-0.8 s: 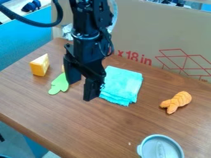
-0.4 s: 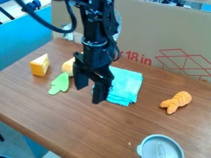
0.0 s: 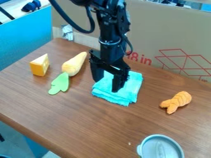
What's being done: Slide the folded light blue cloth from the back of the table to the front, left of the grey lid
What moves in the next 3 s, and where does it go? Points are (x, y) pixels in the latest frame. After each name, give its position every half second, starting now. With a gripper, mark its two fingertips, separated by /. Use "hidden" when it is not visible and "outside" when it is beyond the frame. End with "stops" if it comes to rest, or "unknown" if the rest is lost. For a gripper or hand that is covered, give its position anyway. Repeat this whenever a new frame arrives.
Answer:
folded light blue cloth: (118, 86) (117, 85) (117, 85) (108, 92) (94, 104) (83, 117) (73, 129)
black robot gripper: (98, 80)/(116, 91) (102, 80)/(120, 90) (105, 80)/(123, 88) (98, 87)/(116, 95) (83, 97)/(102, 107) (73, 108)/(90, 121) (68, 112)/(85, 127)

